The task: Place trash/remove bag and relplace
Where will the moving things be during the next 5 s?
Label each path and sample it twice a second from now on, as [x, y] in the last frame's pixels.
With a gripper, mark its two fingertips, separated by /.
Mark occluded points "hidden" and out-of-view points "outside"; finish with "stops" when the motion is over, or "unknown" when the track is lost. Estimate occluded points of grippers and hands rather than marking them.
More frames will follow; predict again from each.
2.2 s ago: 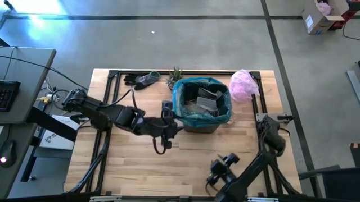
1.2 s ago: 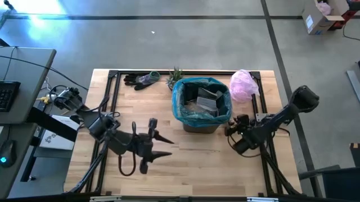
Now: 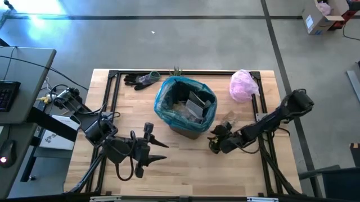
trash bin with blue liner: [186, 107] [186, 107] [186, 107] [185, 107] [185, 108] [190, 117] stops
clear plastic wrapper: hidden hidden hidden hidden hidden [211, 148] [213, 164] [204, 167] [194, 138] [191, 122] [190, 126]
robot's left gripper: [169, 147]/[167, 156] [168, 150]/[166, 159] [168, 150]/[166, 159] [168, 151]/[166, 159] [167, 152]/[165, 160] [166, 152]/[165, 161] [167, 151]/[165, 160] [164, 149]/[163, 158] [166, 160]/[165, 169] [170, 168]/[169, 176] [170, 169]/[169, 177]
robot's right gripper: [207, 137]/[210, 132] [204, 138]/[207, 133] [205, 133]/[208, 128] [206, 131]/[210, 127] [209, 133]/[209, 133] [211, 151]/[211, 151] [216, 167]/[216, 167] [210, 172]/[210, 172] [200, 141]/[200, 141] [201, 123]/[202, 120] [210, 131]/[213, 124]

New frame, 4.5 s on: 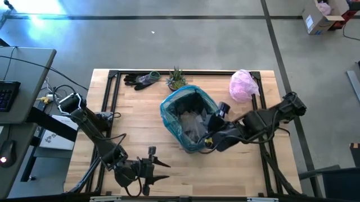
crumpled brown paper: [230, 118] [230, 118] [230, 118] [230, 118] [230, 118] [230, 118] [230, 118] [227, 118] [224, 111] [214, 117] [201, 126]
robot's right gripper: [201, 123]/[202, 120] [210, 131]/[213, 124] [226, 153]/[230, 147] [230, 137]/[234, 133] [229, 130]/[233, 126] [226, 126]/[230, 119] [226, 123]/[228, 120] [220, 120]/[220, 120] [224, 103]/[224, 103] [208, 119]/[208, 119] [199, 126]/[200, 121]

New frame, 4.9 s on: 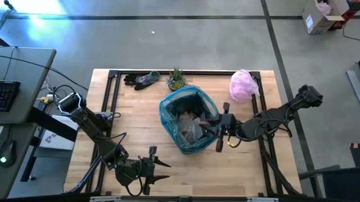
crumpled brown paper: [204, 125] [186, 134] stops
small clear plastic bag: hidden hidden hidden hidden hidden hidden hidden [218, 144] [211, 159] [200, 138] [192, 121]
robot's right gripper: [199, 125]/[200, 122] [206, 127]/[210, 117] [223, 145]/[226, 137] [227, 139]/[232, 134] [229, 131]/[233, 127] [226, 130]/[230, 126] [223, 130]/[226, 126] [220, 137]/[220, 137] [213, 167]/[213, 167] [197, 128]/[197, 128] [197, 123]/[200, 116]

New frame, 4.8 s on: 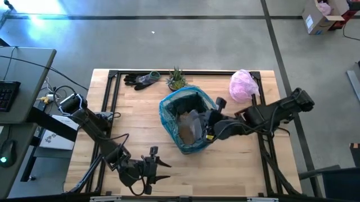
trash bin with blue liner: [190, 120] [190, 120] [192, 119] [201, 117] [213, 114] [217, 112] stops
crumpled brown paper: [186, 134] [186, 134] [188, 133] [196, 129] [206, 125] [209, 124] stops
clear plastic wrapper: [187, 126] [187, 126] [189, 126] [197, 123] [207, 119] [211, 118] stops
small clear plastic bag: [193, 119] [189, 125] [189, 127] [196, 124] [206, 120] [210, 120] stops
white paper scrap: hidden hidden hidden hidden [184, 99] [184, 99] [184, 99] [184, 99] [184, 99] [182, 110] [179, 125]
robot's left gripper: [171, 168]/[170, 176] [168, 150]/[169, 157] [167, 131]/[169, 137] [182, 135]/[183, 141] [192, 127]/[193, 133] [185, 124]/[186, 130] [174, 110]/[175, 115] [178, 105]/[180, 109] [182, 99]/[185, 103] [174, 102]/[176, 106] [170, 123]/[172, 128]
robot's right gripper: [198, 117]/[199, 116] [199, 126]/[202, 116] [210, 155]/[212, 145] [216, 179]/[217, 169] [218, 183]/[219, 174] [216, 182]/[218, 173] [216, 180]/[218, 171] [213, 178]/[215, 169] [209, 183]/[212, 174] stops

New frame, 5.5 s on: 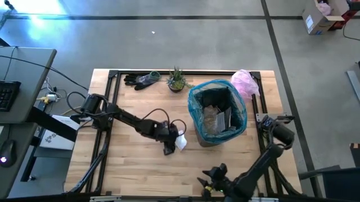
white paper scrap: [180, 140] [180, 148] [179, 152] [179, 154] [179, 155] [178, 157] [176, 168] [185, 172] [189, 174] stops
robot's left gripper: [170, 138]/[172, 143] [173, 146]/[174, 152] [173, 150]/[174, 156] [174, 151]/[174, 156] [174, 152]/[174, 158] [174, 152]/[175, 158] [169, 152]/[170, 158] [169, 151]/[170, 157] [177, 159]/[177, 165] [181, 173]/[179, 179] [184, 181]/[183, 187]
robot's right gripper: [198, 178]/[202, 172] [188, 166]/[193, 162] [183, 162]/[188, 159] [179, 162]/[184, 159] [179, 158]/[184, 156] [182, 157]/[182, 157] [182, 169]/[182, 169] [185, 161]/[185, 161] [194, 164]/[194, 163] [196, 168]/[201, 162] [194, 172]/[197, 165]

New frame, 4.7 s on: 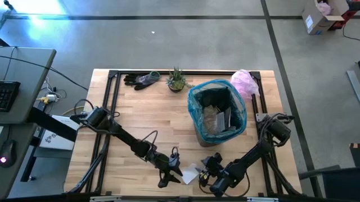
white paper scrap: [191, 173] [191, 175] [187, 176] [185, 173] [188, 155] [195, 120] [199, 98] [207, 105] [211, 122] stops
robot's left gripper: [182, 176]/[180, 182] [188, 179]/[186, 185] [187, 176]/[186, 182] [183, 175]/[181, 182] [168, 162]/[168, 170] [168, 163]/[168, 171] [167, 162]/[167, 170] [166, 161]/[166, 168] [171, 156]/[172, 164] [172, 152]/[173, 160] [172, 162]/[171, 170]
robot's right gripper: [196, 168]/[201, 162] [192, 179]/[194, 172] [192, 172]/[192, 172] [187, 174]/[187, 174] [189, 154]/[189, 154] [196, 118]/[196, 118] [201, 98]/[201, 98] [214, 106]/[214, 106] [218, 113]/[222, 107] [221, 127]/[225, 120] [221, 128]/[225, 121]

